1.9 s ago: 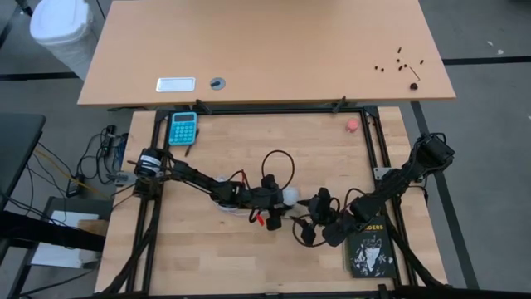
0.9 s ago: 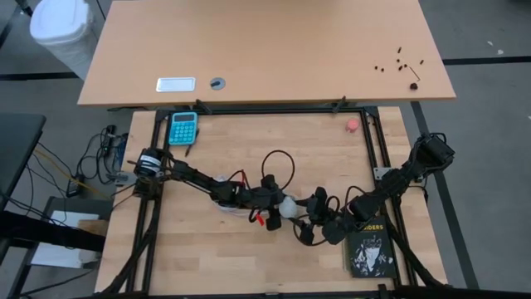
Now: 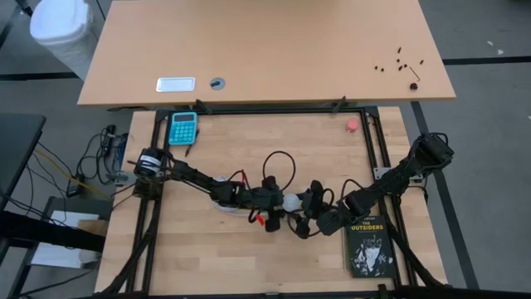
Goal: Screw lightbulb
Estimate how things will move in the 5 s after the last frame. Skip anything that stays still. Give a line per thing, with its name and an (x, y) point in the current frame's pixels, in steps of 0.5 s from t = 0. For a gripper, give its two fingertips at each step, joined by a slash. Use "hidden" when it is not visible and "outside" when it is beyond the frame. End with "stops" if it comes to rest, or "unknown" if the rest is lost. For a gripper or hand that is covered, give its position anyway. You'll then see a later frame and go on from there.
robot's left gripper: (290, 200)/(291, 210) (290, 202)/(291, 212) (289, 202)/(290, 212) (290, 194)/(292, 205) (287, 187)/(291, 197) (288, 189)/(292, 199) (288, 191)/(291, 201) (289, 193)/(292, 204) (290, 199)/(292, 209) stops
robot's right gripper: (284, 210)/(289, 195) (284, 209)/(288, 197) (284, 210)/(288, 198) (284, 203)/(289, 192) (278, 195)/(287, 187) (279, 200)/(287, 189) (280, 205)/(290, 190) (283, 212)/(289, 194) (281, 207)/(287, 190) (283, 208)/(288, 191) (285, 210)/(290, 193)

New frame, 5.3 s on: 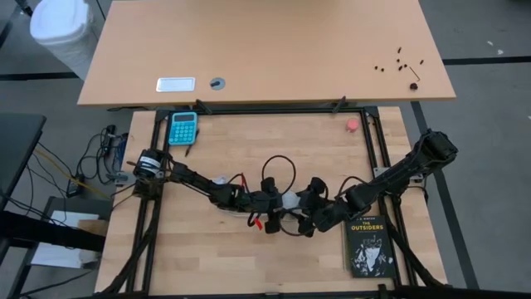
robot's left gripper: (290, 200)/(291, 210) (290, 205)/(290, 216) (288, 211)/(287, 222) (287, 211)/(287, 222) (287, 211)/(286, 222) (287, 212)/(286, 222) (287, 211)/(286, 222) (287, 211)/(286, 222) (287, 211)/(286, 222) (287, 211)/(286, 222) (287, 206)/(287, 216)
robot's right gripper: (289, 212)/(294, 195) (290, 217)/(293, 199) (290, 219)/(291, 201) (288, 223)/(289, 205) (285, 223)/(286, 205) (282, 223)/(283, 205) (282, 223)/(283, 205) (283, 222)/(283, 204) (283, 221)/(283, 204) (283, 221)/(283, 205) (281, 217)/(284, 202)

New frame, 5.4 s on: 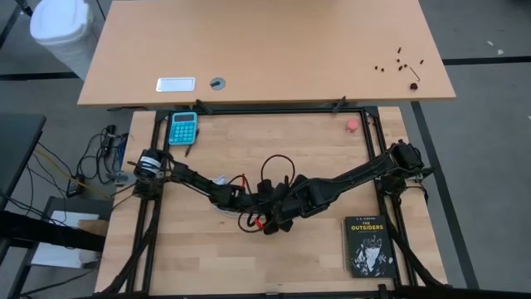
robot's right gripper: (280, 210)/(287, 197) (278, 208)/(287, 196) (277, 210)/(285, 193) (278, 209)/(286, 191) (279, 209)/(287, 190) (293, 208)/(302, 189) (297, 217)/(303, 199) (290, 215)/(295, 198) (285, 215)/(289, 198) (285, 212)/(287, 195) (282, 212)/(285, 195)

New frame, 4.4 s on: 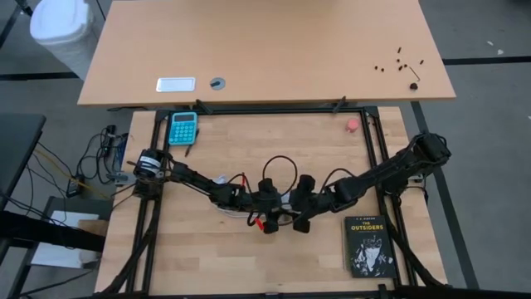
robot's left gripper: (286, 201)/(288, 211) (286, 201)/(288, 211) (286, 201)/(288, 211) (286, 201)/(288, 212) (286, 201)/(288, 212) (286, 201)/(288, 211) (285, 192)/(288, 202) (285, 188)/(289, 198) (284, 189)/(288, 199) (285, 191)/(288, 201) (285, 196)/(288, 206)
robot's right gripper: (285, 213)/(288, 196) (282, 212)/(285, 195) (280, 209)/(283, 192) (280, 207)/(283, 192) (281, 208)/(283, 194) (280, 208)/(283, 194) (277, 202)/(282, 191) (276, 198)/(283, 187) (276, 203)/(283, 188) stops

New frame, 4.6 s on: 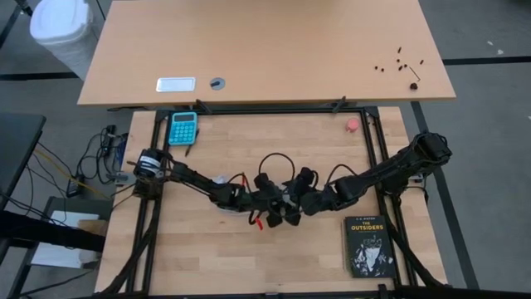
white light bulb: (285, 195) (286, 196) (286, 197) (287, 198) (305, 212) (328, 230) hidden hidden hidden hidden (314, 210)
robot's left gripper: (285, 192)/(288, 202) (285, 197)/(288, 207) (286, 198)/(288, 208) (288, 199)/(290, 210) (282, 201)/(284, 212) (278, 202)/(280, 212) (280, 196)/(282, 211) (280, 197)/(282, 212) (280, 197)/(282, 212) (280, 200)/(282, 215) (287, 201)/(287, 216)
robot's right gripper: (276, 202)/(282, 185) (274, 202)/(280, 185) (273, 201)/(278, 183) (271, 200)/(275, 181) (277, 203)/(280, 183) (295, 207)/(299, 189) (322, 240)/(328, 223) (329, 238)/(339, 223) (330, 238)/(338, 223) (327, 232)/(334, 216) (318, 224)/(324, 208)

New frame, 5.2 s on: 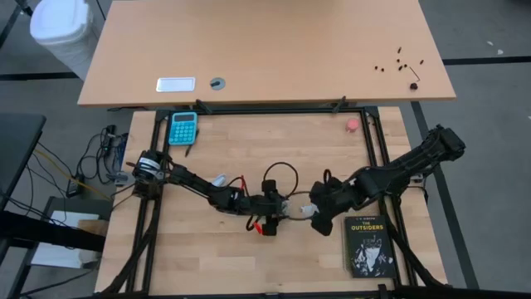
white light bulb: (314, 210) (309, 204) (295, 202) (289, 201) (292, 202) hidden hidden (332, 207) (329, 210) (319, 213) (313, 208)
robot's left gripper: (289, 200)/(289, 215) (284, 198)/(286, 215) (272, 205)/(273, 221) (268, 203)/(270, 220) (267, 204)/(270, 220) (269, 207)/(271, 223) (274, 206)/(276, 222) (273, 208)/(275, 224) (271, 208)/(273, 224) (270, 208)/(273, 224) (269, 213)/(273, 229)
robot's right gripper: (310, 219)/(316, 204) (299, 211)/(304, 196) (284, 209)/(288, 194) (277, 208)/(281, 193) (276, 205)/(280, 189) (314, 222)/(319, 205) (328, 212)/(330, 194) (333, 203)/(336, 187) (343, 212)/(343, 196) (336, 221)/(335, 204) (326, 219)/(325, 202)

